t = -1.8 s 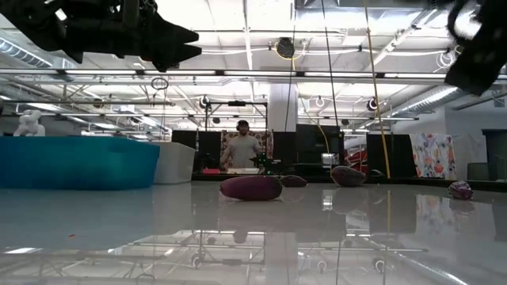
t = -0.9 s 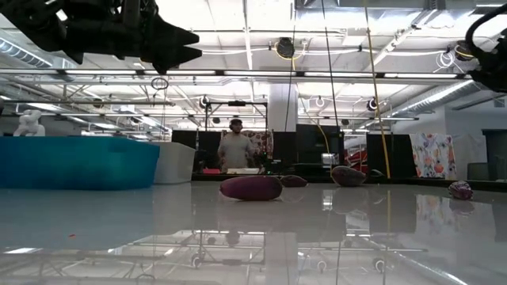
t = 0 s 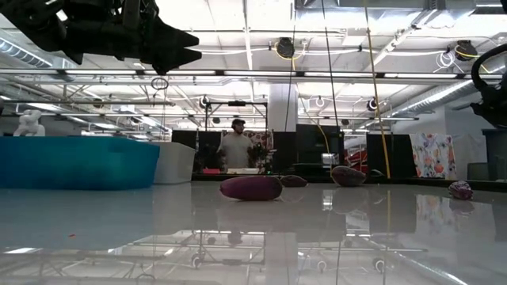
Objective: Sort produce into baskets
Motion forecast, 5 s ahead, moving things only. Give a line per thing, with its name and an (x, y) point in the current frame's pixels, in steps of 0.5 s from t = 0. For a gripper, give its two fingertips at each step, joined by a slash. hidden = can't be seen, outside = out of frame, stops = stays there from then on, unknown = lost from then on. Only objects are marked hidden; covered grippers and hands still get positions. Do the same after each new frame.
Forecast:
white garlic bulb: hidden hidden (495, 171) (250, 76) (133, 84) (97, 113) hidden hidden hidden hidden hidden
robot's left gripper: (202, 54)/(198, 40) (202, 54)/(198, 40) (202, 55)/(198, 41) (201, 57)/(197, 44) (194, 82)/(197, 78) (191, 87)/(195, 83) (191, 86)/(197, 80) (191, 88)/(197, 80) (207, 70)/(207, 55) (265, 102)/(278, 94) (344, 151)/(363, 150)
robot's right gripper: outside outside (490, 167)/(503, 174) (251, 65)/(256, 75) (134, 65)/(140, 74) (89, 102)/(101, 110) (96, 75)/(117, 92) (167, 73)/(185, 88) (337, 63)/(343, 59) (362, 97)/(367, 111) (398, 116)/(392, 123)

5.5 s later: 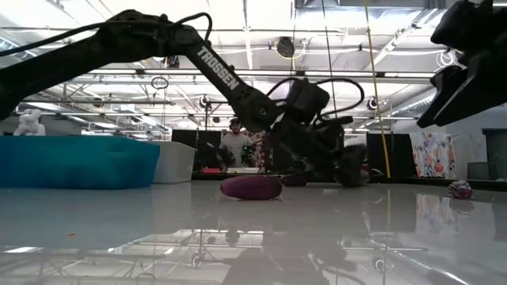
large sweet potato: (350, 176) (360, 175) (356, 126) (288, 67) hidden hidden hidden hidden hidden hidden hidden
robot's left gripper: (344, 176)/(363, 177) (346, 180)/(358, 181) (327, 123)/(335, 121) (236, 39)/(238, 26) outside outside outside outside outside outside (197, 18)/outside
robot's right gripper: (433, 124)/(419, 126) (434, 126)/(420, 128) (446, 96)/(429, 115) (461, 84)/(427, 109) (497, 62)/(433, 91) (427, 79)/(392, 98) (367, 50)/(351, 76) (348, 53)/(338, 76) (353, 68)/(342, 88) (369, 70)/(351, 91) (420, 78)/(403, 106)

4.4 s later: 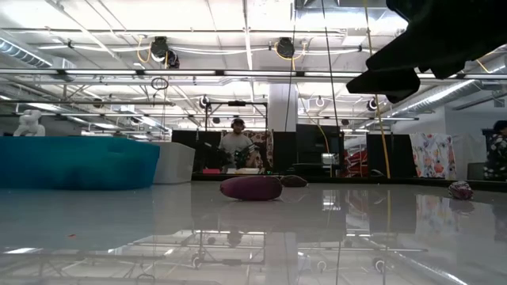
purple eggplant: (251, 188) (251, 188) (251, 188) (251, 188) (251, 188) (251, 188) (251, 188) (212, 144) (95, 9) hidden hidden
robot's left gripper: outside (146, 8)/outside (293, 66)/(314, 51) (332, 122)/(367, 116) (307, 155)/(342, 154) (247, 183)/(268, 187) (242, 197)/(261, 205) (243, 185)/(248, 186) outside outside outside
robot's right gripper: (364, 68)/(347, 89) (400, 73)/(386, 100) (464, 83)/(435, 107) (459, 85)/(430, 104) (460, 86)/(429, 104) (457, 83)/(427, 102) (452, 84)/(424, 102) (453, 83)/(425, 102) (438, 43)/(415, 76) outside/(427, 42) outside/(489, 17)

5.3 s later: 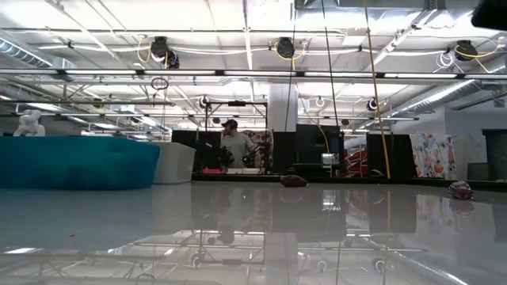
small dark sweet potato: (293, 181) (293, 181) (293, 181) (293, 181) (293, 181) (293, 181) (293, 181) (292, 172) (281, 123) (250, 55) hidden
robot's left gripper: outside outside outside (271, 68)/(276, 57) (300, 127)/(310, 124) (295, 173)/(310, 177) (284, 181)/(297, 184) (289, 183)/(294, 184) (291, 126)/(295, 125) (230, 52)/(230, 46) outside
robot's right gripper: outside outside outside outside/(493, 82) (502, 123)/(467, 127) (498, 105)/(468, 117) (503, 105)/(474, 119) (505, 105)/(476, 120) outside/(478, 117) (470, 64)/(438, 89) (402, 42)/(376, 64)

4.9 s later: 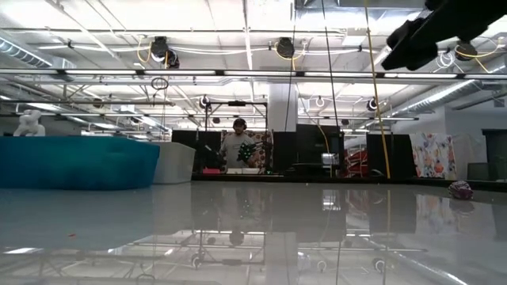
small purple cabbage: (460, 190) (460, 190) (460, 190) (460, 190) (460, 190) (460, 190) (452, 180) (397, 116) (323, 30) hidden hidden
robot's left gripper: outside outside outside outside outside (158, 71)/(145, 56) (199, 74)/(192, 63) (173, 96)/(160, 92) (150, 90)/(138, 85) (134, 84)/(122, 76) (134, 83)/(122, 75)
robot's right gripper: (410, 46)/(384, 68) (384, 46)/(361, 66) (373, 55)/(353, 71) (413, 98)/(385, 108) (465, 144)/(426, 149) (495, 190)/(444, 185) (486, 205)/(449, 199) (397, 148)/(395, 149) outside outside outside

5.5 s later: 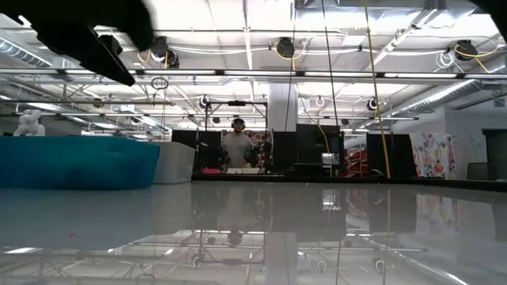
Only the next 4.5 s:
robot's left gripper: (133, 83)/(121, 74) (143, 73)/(136, 63) (187, 49)/(182, 36) (188, 54)/(180, 38) (187, 53)/(177, 35) (185, 53)/(175, 33) (182, 58)/(171, 39) (174, 70)/(163, 55) (175, 70)/(163, 54) (165, 85)/(154, 70)
robot's right gripper: outside outside/(331, 21) outside outside outside outside outside outside outside outside

